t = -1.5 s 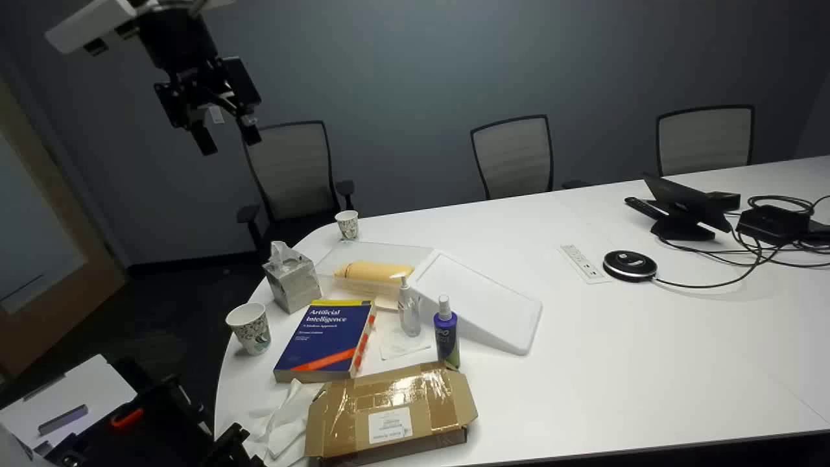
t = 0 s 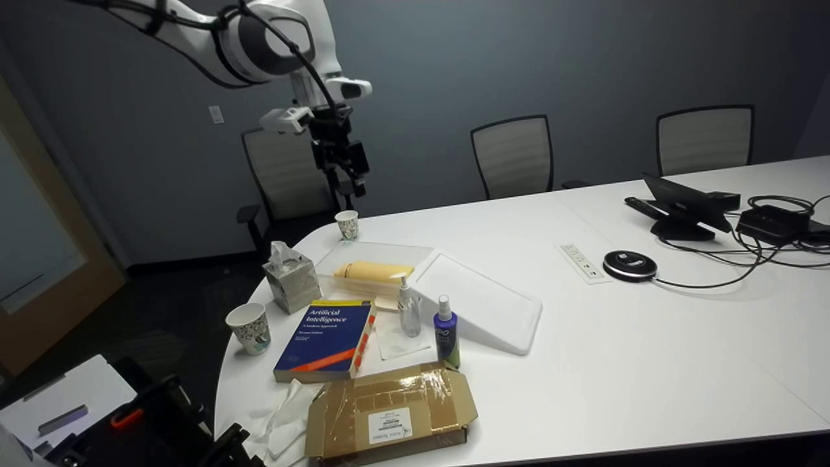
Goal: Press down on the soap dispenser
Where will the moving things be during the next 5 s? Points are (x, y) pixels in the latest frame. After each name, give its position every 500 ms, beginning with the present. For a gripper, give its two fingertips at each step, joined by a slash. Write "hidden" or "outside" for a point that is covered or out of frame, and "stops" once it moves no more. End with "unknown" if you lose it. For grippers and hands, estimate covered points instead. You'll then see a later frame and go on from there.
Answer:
gripper: (361, 195)/(337, 189) (390, 220)/(372, 210) (401, 227)/(384, 215) (396, 239)/(381, 226) (394, 255)/(381, 240) (404, 260)/(392, 245) (400, 267)/(396, 261) (405, 273)/(405, 273) stops

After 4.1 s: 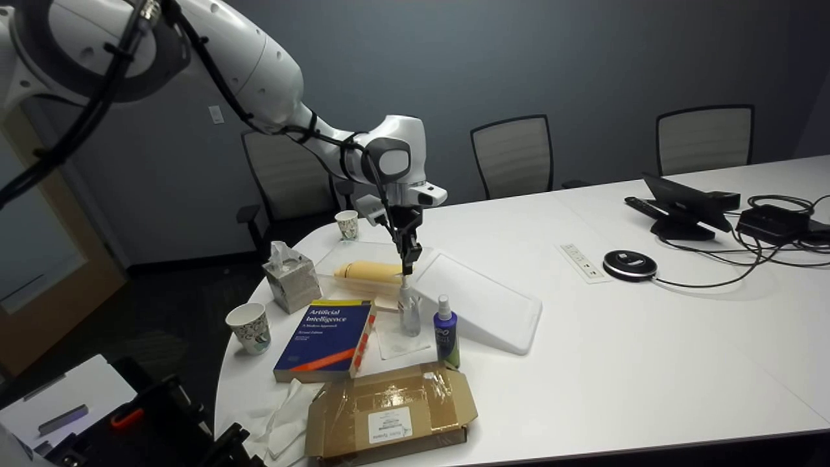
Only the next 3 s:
gripper: (408, 273)/(408, 273) (407, 274)/(407, 274) (406, 275)/(406, 275) (405, 277)/(405, 277) (403, 277)/(403, 277) (410, 275)/(406, 270) (420, 260)/(409, 247)

